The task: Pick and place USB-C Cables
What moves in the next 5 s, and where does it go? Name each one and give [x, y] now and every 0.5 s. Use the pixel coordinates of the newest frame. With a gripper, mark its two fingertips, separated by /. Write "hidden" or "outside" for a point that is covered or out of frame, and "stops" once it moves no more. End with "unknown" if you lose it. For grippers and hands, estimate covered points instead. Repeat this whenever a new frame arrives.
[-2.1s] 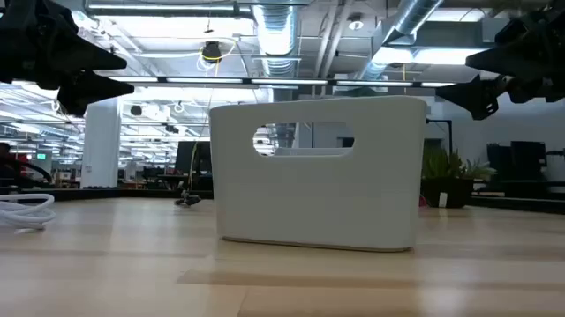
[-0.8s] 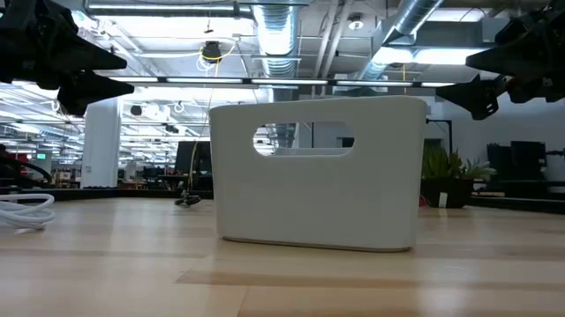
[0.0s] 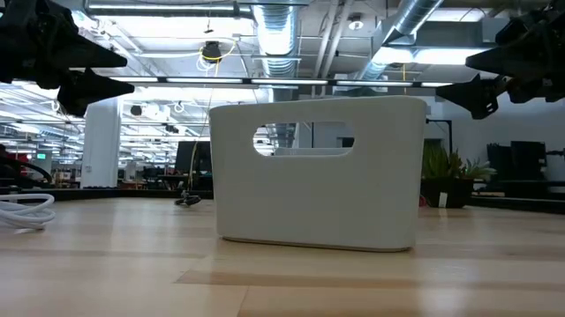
robot's left gripper: [133, 87]/[126, 64] [131, 93]/[129, 58] [131, 98]/[134, 65] [130, 99]/[134, 65] [132, 92]/[135, 57] [132, 93]/[135, 58] [133, 20]/outside outside [124, 19]/outside stops
robot's right gripper: [462, 69]/[434, 98] [460, 58]/[434, 94] [458, 33]/[434, 85] [443, 43]/[432, 95] [435, 60]/[432, 106] [433, 67]/[431, 112] outside/[429, 29] [382, 99]/[410, 103] [371, 178]/[392, 175] [372, 206]/[390, 202] [379, 203]/[382, 203]

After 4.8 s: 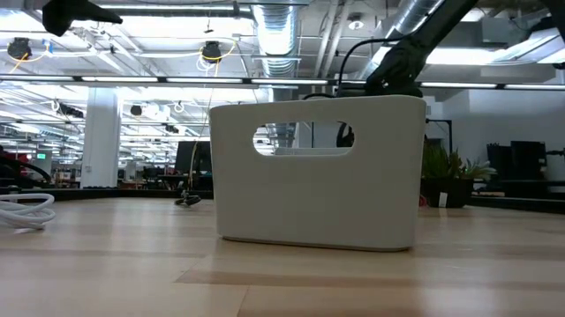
pink coiled cable: [403, 201] hidden [371, 106] [374, 52] [352, 4] [302, 0] [280, 0] [269, 0] [258, 0] [249, 0] [249, 0]
robot's left gripper: [124, 20]/outside [124, 21]/outside [124, 20]/outside [133, 11]/outside [142, 9]/outside outside outside outside outside outside outside
robot's right gripper: [375, 204]/[385, 202] [376, 197]/[377, 197] [363, 127]/[363, 127] [371, 46]/[372, 47] outside outside outside outside outside outside outside

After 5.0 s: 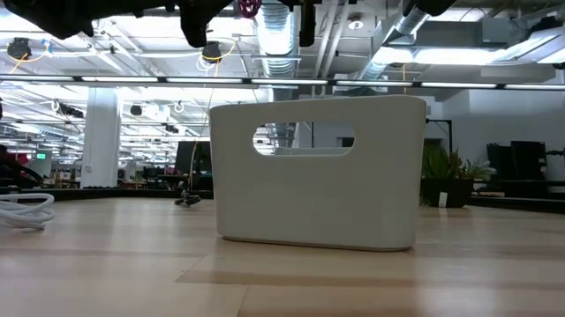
pink coiled cable: [249, 0] [250, 0] [250, 0] [252, 1] [247, 7] [234, 19] [220, 31] [216, 41] [225, 46] [279, 71] [302, 110]
robot's left gripper: outside outside outside outside outside outside [240, 16]/[240, 16] [230, 27]/[230, 27] [257, 43]/[257, 43] [311, 64]/[312, 63] [340, 115]/[341, 114]
robot's right gripper: outside outside outside outside outside/[242, 4] outside/[248, 25] outside/[295, 27] outside/[376, 21] [388, 6]/[397, 30] [392, 8]/[401, 31] [392, 8]/[401, 32]

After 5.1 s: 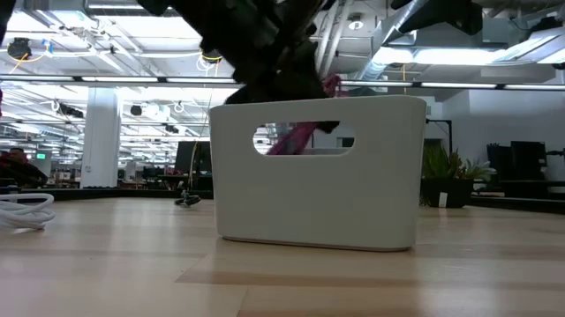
pink coiled cable: [305, 119] [313, 154] hidden hidden hidden hidden hidden hidden hidden hidden hidden
robot's left gripper: [337, 125]/[338, 124] [338, 150]/[340, 148] [336, 151]/[348, 142] [335, 131]/[362, 102] [268, 56]/[284, 35] [182, 69]/[195, 63] [169, 107]/[183, 99] stops
robot's right gripper: [392, 8]/[401, 32] [392, 8]/[400, 31] [392, 8]/[400, 31] [392, 8]/[400, 31] [392, 9]/[402, 32] [396, 17]/[405, 39] [375, 3]/[384, 27] [326, 48]/[338, 65] [311, 100]/[325, 107] [358, 135]/[364, 132] [388, 182]/[382, 174]

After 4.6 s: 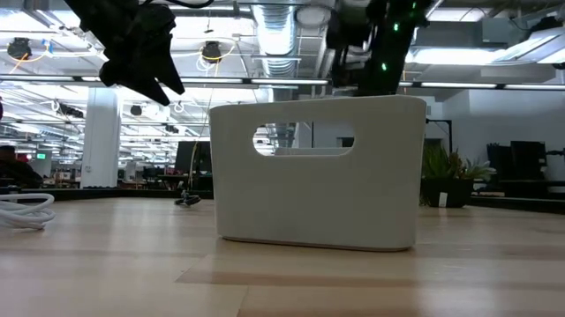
teal coiled cable: hidden hidden hidden [399, 201] hidden hidden hidden [412, 19] [409, 19] [355, 11] [289, 7]
robot's left gripper: [169, 103]/[182, 94] [170, 105]/[183, 95] [170, 105]/[183, 96] [170, 104]/[183, 96] [171, 103]/[185, 95] [184, 94]/[198, 82] [201, 78]/[214, 63] [205, 74]/[217, 58] [221, 51]/[231, 31] [233, 25]/[242, 2] [234, 24]/[242, 0]
robot's right gripper: [367, 146]/[370, 141] [389, 186]/[380, 179] [396, 208]/[383, 201] [393, 209]/[388, 207] [387, 206]/[387, 206] [367, 143]/[367, 143] [374, 43]/[374, 43] [412, 5]/[412, 5] [409, 4]/[409, 4] outside outside

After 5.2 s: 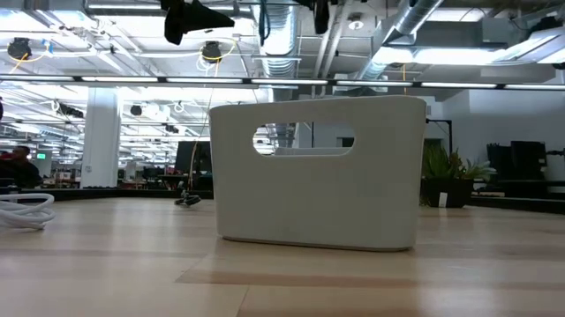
teal coiled cable: [264, 9] [260, 4] [260, 3] [260, 3] [258, 5] [257, 7] [251, 17] [247, 43] [267, 76] [321, 128] hidden
robot's left gripper: [234, 22]/outside outside outside outside outside outside outside [255, 15]/[256, 15] [289, 60]/[289, 59] [350, 116]/[350, 116] [339, 167]/[341, 166]
robot's right gripper: outside outside outside outside outside outside outside outside/[355, 10] outside/[377, 18] [370, 6]/[374, 25] [370, 6]/[373, 25]

